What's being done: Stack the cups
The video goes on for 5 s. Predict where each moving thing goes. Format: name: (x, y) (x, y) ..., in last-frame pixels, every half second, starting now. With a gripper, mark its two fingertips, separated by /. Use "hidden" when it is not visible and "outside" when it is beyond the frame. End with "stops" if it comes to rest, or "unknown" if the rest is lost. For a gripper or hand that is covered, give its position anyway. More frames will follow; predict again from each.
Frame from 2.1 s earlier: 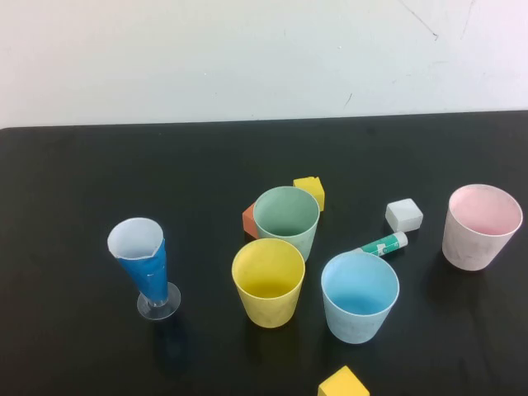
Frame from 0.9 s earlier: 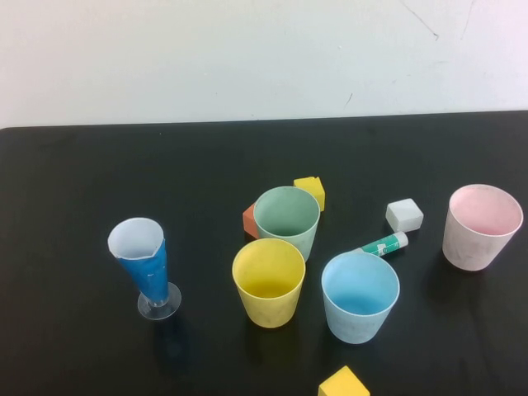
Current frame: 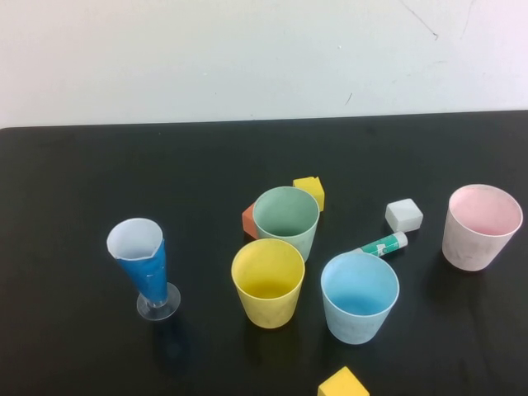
yellow cup: (268, 281) (268, 281) (268, 281) (268, 281) (263, 283) (269, 234) (283, 189) (289, 207) (288, 219) stops
robot's left gripper: outside (55, 317)/(55, 317) (121, 220)/(121, 220) (218, 226)/(252, 245) (249, 273)/(267, 282) (269, 248)/(270, 249) (292, 167)/(293, 167) (288, 181)/(296, 186) (278, 144)/(285, 148) (206, 210)/(206, 210) (175, 327)/(175, 327)

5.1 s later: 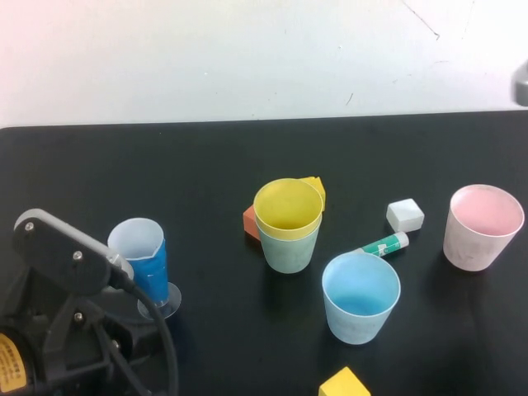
pink cup: (481, 226) (483, 205) (485, 183) (421, 203) (370, 229) (368, 247) (378, 247) (361, 205) (344, 164) (316, 171) (288, 203)
light blue cup: (360, 296) (360, 296) (360, 296) (360, 296) (360, 296) (360, 296) (357, 285) (345, 232) (332, 178) (311, 181) (288, 213)
robot's left gripper: (176, 333)/(176, 333) (176, 325)/(176, 325) (176, 324)/(176, 324) (173, 318)/(173, 318) (172, 318)/(172, 318) (170, 317)/(170, 317) (169, 317)/(169, 317) (169, 317)/(169, 317) (161, 335)/(161, 335) (160, 334)/(160, 334) (153, 336)/(153, 336)
robot's right gripper: outside (485, 211)/(504, 194) (494, 195)/(495, 194) (414, 171)/(415, 170) (382, 206)/(383, 205) (383, 225)/(383, 223) (391, 246)/(393, 241) (376, 280)/(390, 254) (356, 211)/(357, 208) (321, 161)/(323, 158) (314, 166)/(327, 146)

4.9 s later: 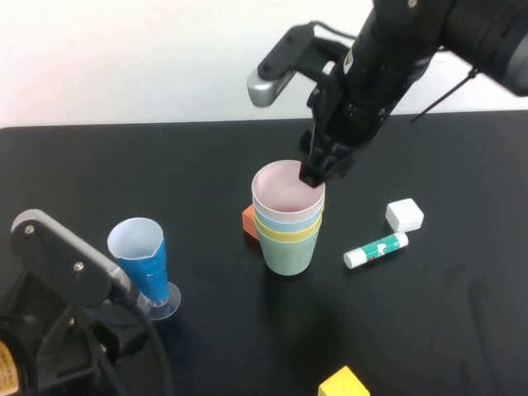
robot's left gripper: (158, 332)/(158, 332) (73, 361)/(73, 361) (16, 386)/(16, 386) (16, 387)/(16, 387) (16, 387)/(16, 387) (16, 387)/(16, 387) (16, 387)/(16, 387) (16, 387)/(16, 387) (16, 387)/(16, 387) (44, 374)/(44, 374) outside
robot's right gripper: (310, 182)/(324, 161) (370, 101)/(376, 90) outside outside outside outside outside outside stops

